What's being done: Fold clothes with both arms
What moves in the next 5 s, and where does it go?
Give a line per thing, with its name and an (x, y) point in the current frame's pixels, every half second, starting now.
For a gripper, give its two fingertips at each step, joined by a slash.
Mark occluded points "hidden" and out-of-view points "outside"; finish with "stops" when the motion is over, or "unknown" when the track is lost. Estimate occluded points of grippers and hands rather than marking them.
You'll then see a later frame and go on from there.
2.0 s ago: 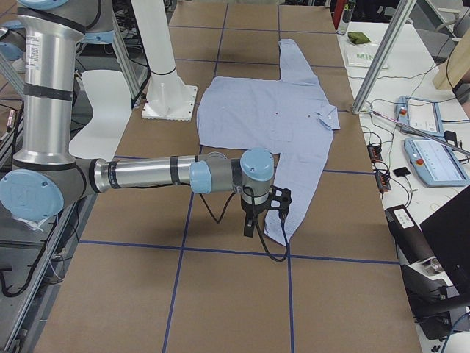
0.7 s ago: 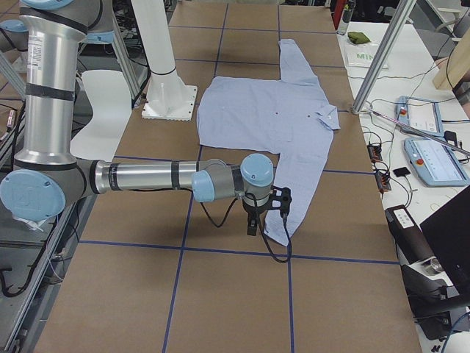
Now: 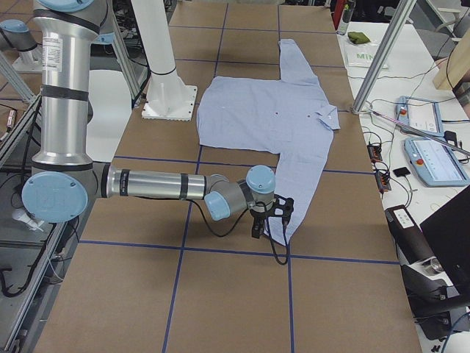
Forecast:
light blue shirt: (273, 121) (273, 121) (273, 121) (273, 121) (273, 120) (273, 119) (272, 116) (270, 114) stops
robot's right gripper: (264, 212)/(258, 234) (271, 221)/(266, 239) (271, 222)/(266, 239) (269, 226)/(265, 239) (269, 226)/(269, 227) (283, 185)/(283, 185) (289, 122)/(288, 123) (289, 94)/(289, 95) (287, 86)/(287, 86) (284, 84)/(284, 84) (284, 73)/(279, 83)

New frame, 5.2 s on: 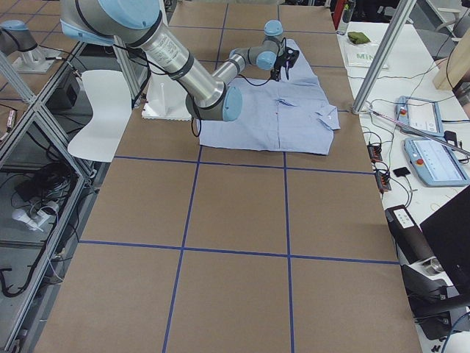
robot's left gripper: outside (273, 5)/(272, 11) (281, 22)/(281, 27) (284, 37)/(284, 40) (282, 42)/(282, 44) (280, 41)/(280, 44) (280, 40)/(280, 44) (281, 40)/(282, 44) (282, 42)/(283, 42) (287, 39)/(287, 39) (294, 46)/(294, 46)
robot's right gripper: (285, 69)/(278, 81) (285, 85)/(277, 99) (283, 101)/(276, 117) (280, 106)/(273, 122) (280, 107)/(273, 123) (279, 108)/(272, 123) (278, 108)/(271, 123) (278, 108)/(271, 124) (277, 109)/(271, 124) (277, 108)/(271, 124) (279, 122)/(272, 138)

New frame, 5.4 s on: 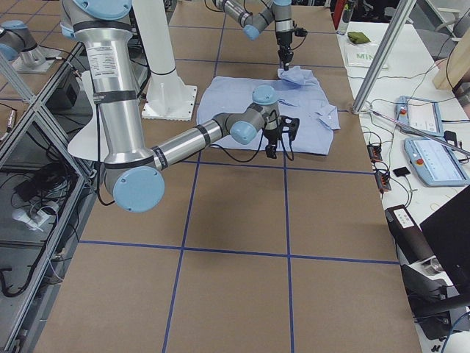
robot's left gripper: (287, 71)/(287, 71) (284, 94)/(284, 94) (280, 103)/(280, 103) (279, 108)/(279, 109) (277, 112)/(278, 112) (268, 103)/(272, 104) (257, 82)/(259, 83) (255, 74)/(256, 76) stops
robot's right gripper: (280, 140)/(274, 157) (279, 148)/(274, 165) (278, 150)/(273, 167) (277, 152)/(272, 169) (275, 155)/(270, 172) (265, 141)/(258, 159) (236, 126)/(226, 141) (212, 133)/(202, 145) (207, 134)/(197, 145) (207, 136)/(197, 146) (206, 139)/(200, 146)

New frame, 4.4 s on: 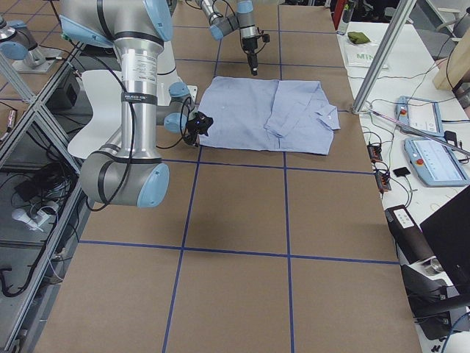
robot's left gripper: (254, 75)/(256, 76) (254, 75)/(256, 77) (254, 76)/(256, 77) (246, 73)/(248, 74) (227, 74)/(229, 77) (221, 76)/(223, 79) (221, 75)/(223, 79) (219, 75)/(221, 79) stops
robot's right gripper: (207, 136)/(197, 146) (206, 138)/(199, 146) (203, 143)/(202, 143) (202, 139)/(202, 139) stops

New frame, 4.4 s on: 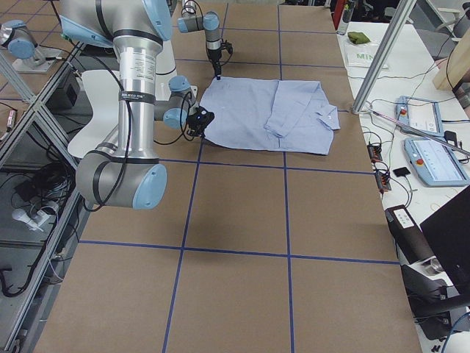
light blue shirt: (267, 115) (265, 114) (264, 113) (264, 111) (268, 108) (275, 107) (281, 107) (286, 108) (289, 108) (290, 110) (292, 112)
robot's left gripper: (217, 77)/(219, 80) (218, 78)/(219, 78) (217, 73)/(217, 73) (213, 64)/(213, 64) (226, 53)/(226, 53) (242, 42)/(242, 42) (253, 44)/(253, 44) (265, 40)/(265, 40) (269, 39)/(269, 39) (279, 50)/(279, 50) (290, 60)/(290, 60)
robot's right gripper: (203, 137)/(203, 137) (203, 136)/(203, 136) (203, 135)/(203, 135) (201, 128)/(200, 128) (218, 107)/(218, 108) (232, 94)/(232, 94) (244, 94)/(244, 94) (257, 96)/(257, 97) (265, 98)/(265, 98) (279, 108)/(279, 108) (293, 119)/(293, 119)

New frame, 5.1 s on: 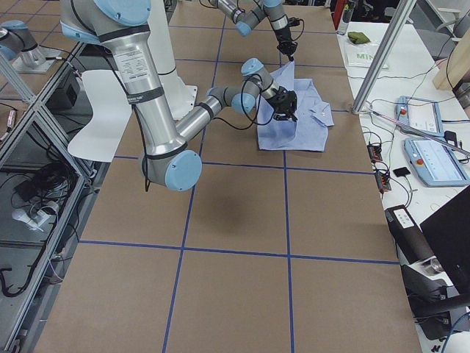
light blue shirt: (292, 113) (293, 113) (293, 114) (294, 114) (294, 114) (294, 114) (294, 114) (294, 114) (294, 114) (273, 117) (248, 120)
robot's left gripper: (292, 62)/(292, 62) (301, 69)/(302, 69) (308, 72)/(308, 72) (311, 69)/(317, 69) (307, 62)/(314, 62) (302, 57)/(309, 57) (302, 57)/(309, 57) (302, 56)/(309, 57) (302, 56)/(309, 56) (301, 55)/(308, 54) (292, 50)/(299, 49)
robot's right gripper: (296, 121)/(296, 121) (306, 131)/(306, 131) (313, 138)/(313, 138) (327, 140)/(322, 145) (320, 126)/(309, 141) (285, 131)/(273, 145) (274, 135)/(263, 148) (272, 140)/(261, 151) (267, 145)/(263, 148) (249, 136)/(249, 136) (202, 121)/(202, 121)

